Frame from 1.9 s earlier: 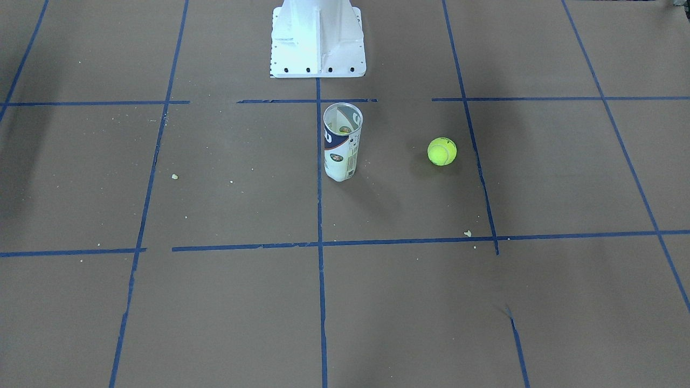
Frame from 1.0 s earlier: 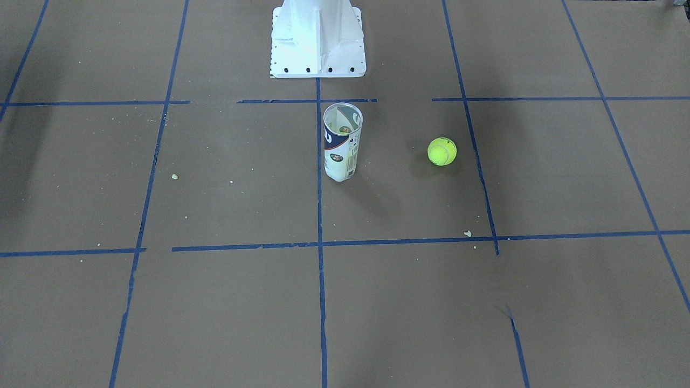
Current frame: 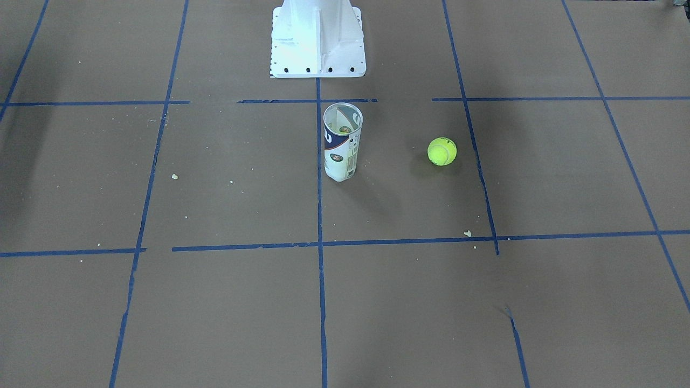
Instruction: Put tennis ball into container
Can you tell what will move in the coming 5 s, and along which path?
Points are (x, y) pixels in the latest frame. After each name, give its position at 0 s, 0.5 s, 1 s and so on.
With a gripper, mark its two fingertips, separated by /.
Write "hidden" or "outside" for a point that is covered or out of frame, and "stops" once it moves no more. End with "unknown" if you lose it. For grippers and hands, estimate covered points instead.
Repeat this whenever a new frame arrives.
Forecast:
robot's left gripper: outside outside outside (664, 145)/(621, 142) (578, 151)/(539, 151) (502, 155)/(465, 158) (472, 159)/(437, 166) (464, 158)/(429, 165) (462, 156)/(428, 162) (463, 155)/(430, 159) (455, 153)/(423, 158)

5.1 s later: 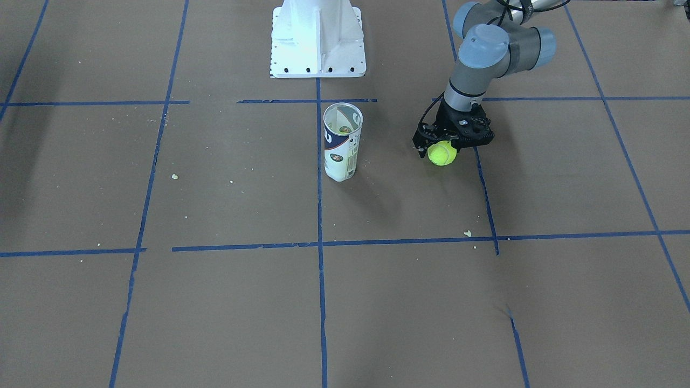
yellow tennis ball: (442, 152) (442, 152) (441, 151) (443, 129) (446, 103) (437, 87) (405, 94) (373, 101) (355, 105) (347, 109) (343, 126)
robot's left gripper: (455, 154)/(423, 158) (455, 155)/(424, 160) (450, 156)/(427, 160) (451, 145)/(427, 148) (464, 113)/(438, 116) (449, 85)/(420, 90) (409, 89)/(379, 95) (374, 105)/(344, 114) (361, 108)/(331, 117) (359, 110)/(329, 119) (366, 105)/(323, 117)

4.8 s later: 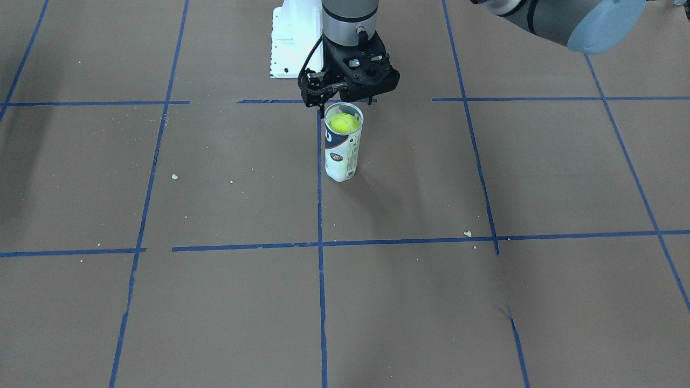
robot's left gripper: (366, 106)/(323, 118) (369, 102)/(325, 113) (415, 111)/(368, 116) (519, 145)/(468, 144) (665, 170)/(609, 166) outside outside outside stops

